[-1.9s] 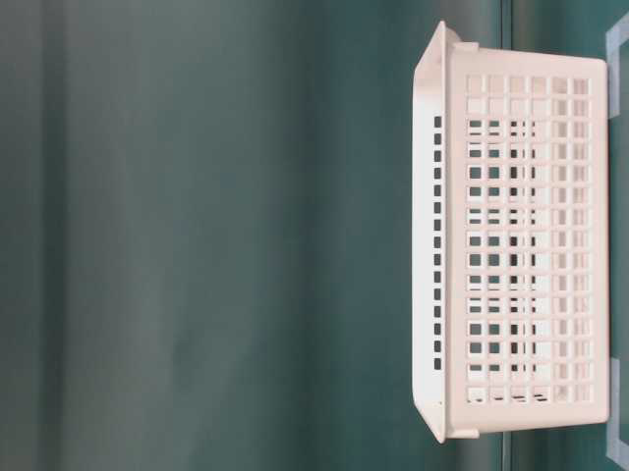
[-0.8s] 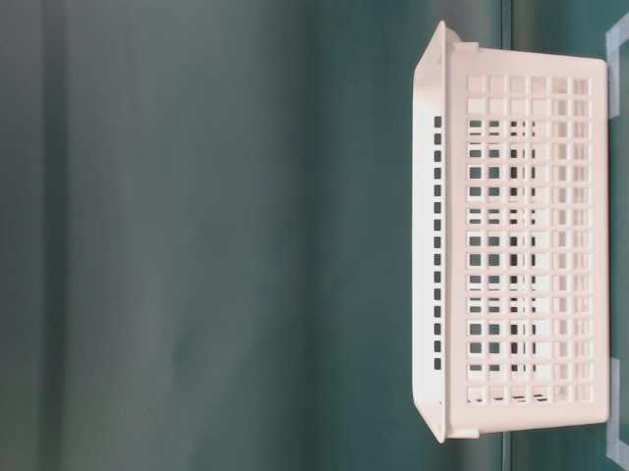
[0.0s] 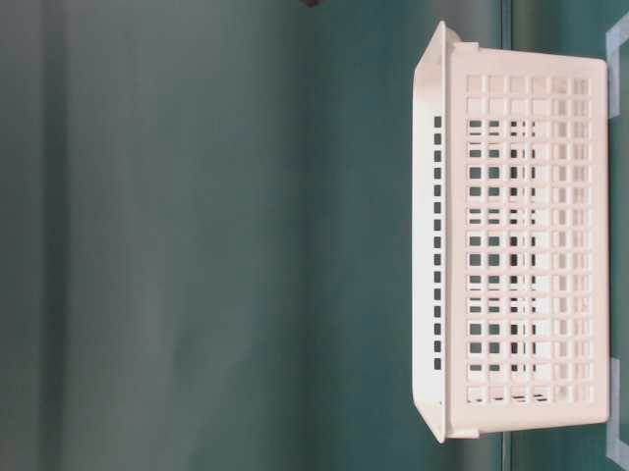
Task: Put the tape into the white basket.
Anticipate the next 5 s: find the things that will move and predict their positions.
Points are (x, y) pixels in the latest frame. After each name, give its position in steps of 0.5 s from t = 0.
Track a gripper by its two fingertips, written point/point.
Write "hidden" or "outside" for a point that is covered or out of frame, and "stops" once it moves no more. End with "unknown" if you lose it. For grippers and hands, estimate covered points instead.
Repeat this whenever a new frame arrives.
black robot gripper: outside (408, 38)/(386, 68) (482, 88)/(446, 110) (530, 129)/(488, 140) (567, 166)/(531, 165) (612, 194)/(579, 188) (627, 218)/(614, 211) (627, 226)/(627, 218) (627, 232)/(627, 222) (627, 232)/(627, 224) (627, 250)/(627, 241)

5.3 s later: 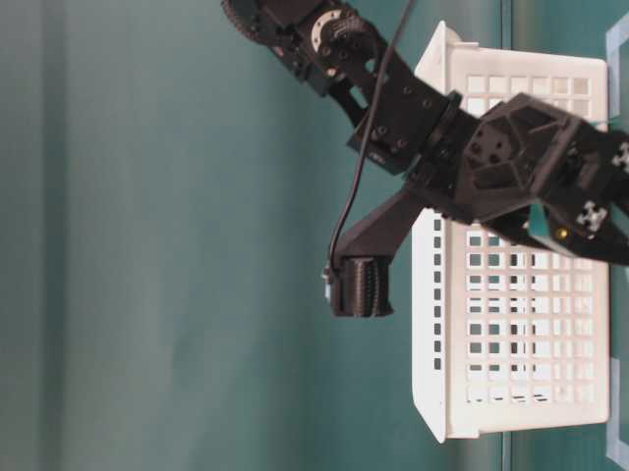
green tape roll: hidden (609, 244) (543, 228) (460, 217) (431, 216) (418, 218) (407, 220) (406, 221) (411, 222) (465, 220) (548, 217)
black robot gripper: (627, 261)/(627, 251) (627, 245)/(623, 240) (568, 231)/(558, 227) (478, 222)/(473, 219) (448, 222)/(444, 218) (435, 226)/(431, 222) (423, 229)/(420, 226) (421, 231)/(419, 228) (427, 231)/(424, 228) (429, 234)/(422, 228) (428, 237)/(415, 226)

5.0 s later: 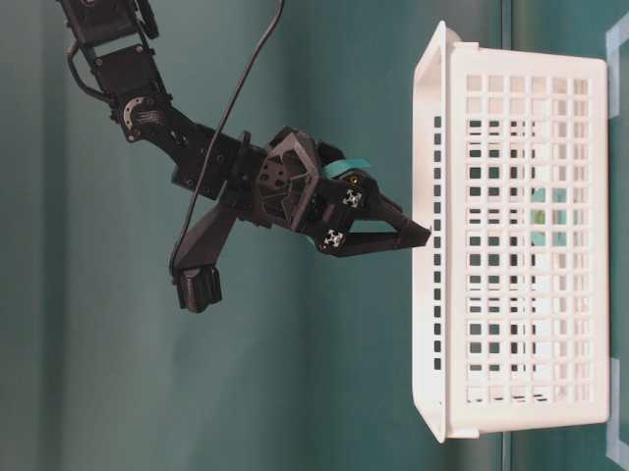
black robot gripper: (429, 237)/(415, 226) (411, 236)/(405, 231) (422, 259)/(417, 253) (477, 270)/(467, 265) (405, 224)/(384, 231) (329, 189)/(320, 203) outside outside outside outside outside

